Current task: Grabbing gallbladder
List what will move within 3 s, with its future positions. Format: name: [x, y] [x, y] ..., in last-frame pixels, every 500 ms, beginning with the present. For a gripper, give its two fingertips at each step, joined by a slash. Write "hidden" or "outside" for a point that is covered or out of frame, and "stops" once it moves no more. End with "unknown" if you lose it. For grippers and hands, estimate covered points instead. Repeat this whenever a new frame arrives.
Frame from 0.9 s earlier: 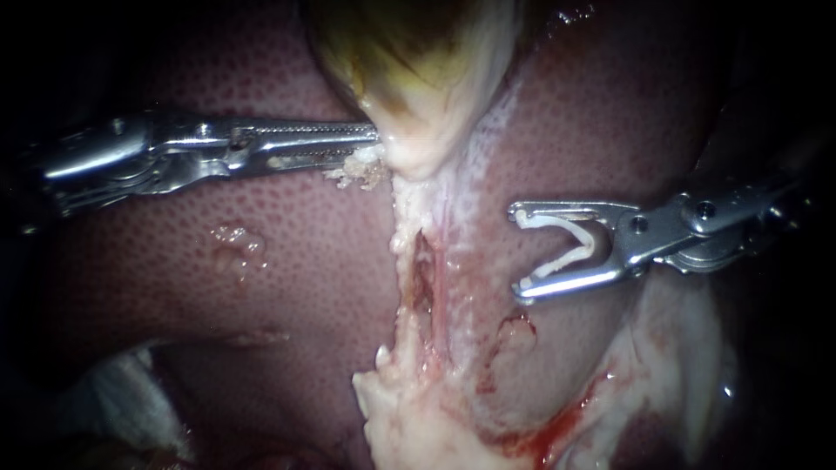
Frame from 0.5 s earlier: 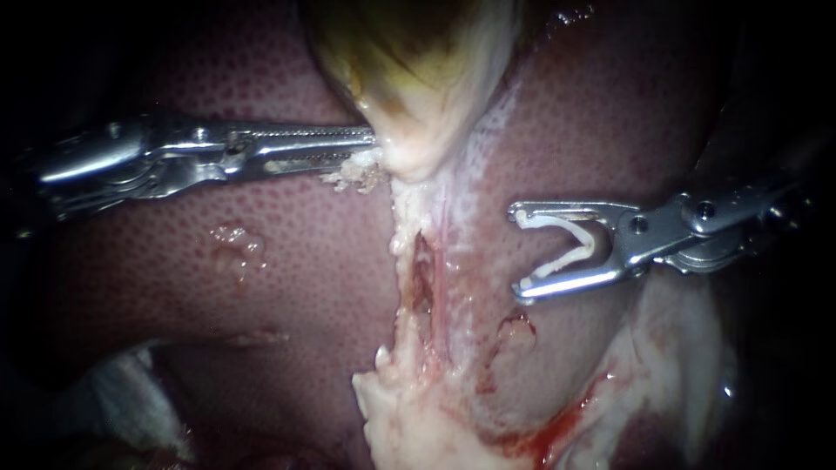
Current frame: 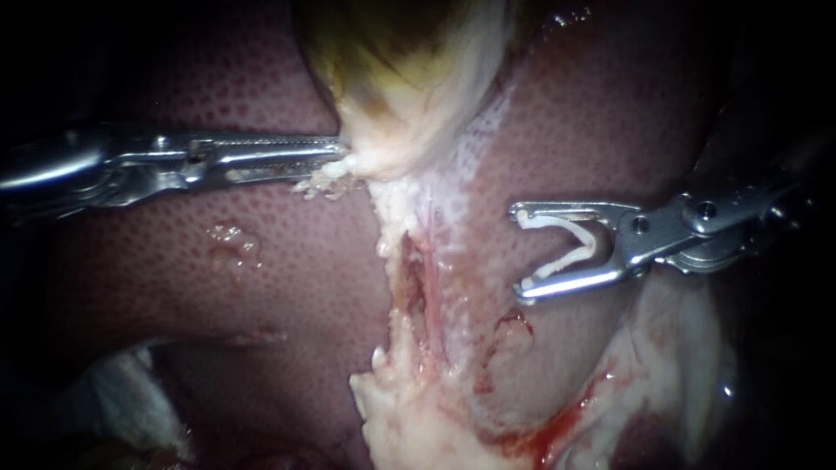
left gripper: [355, 145]/[355, 157] [290, 107]/[307, 188] [311, 128]/[323, 187] [332, 149]/[338, 185] [353, 170]/[354, 184] [312, 147]/[312, 162] [287, 133]/[287, 149]

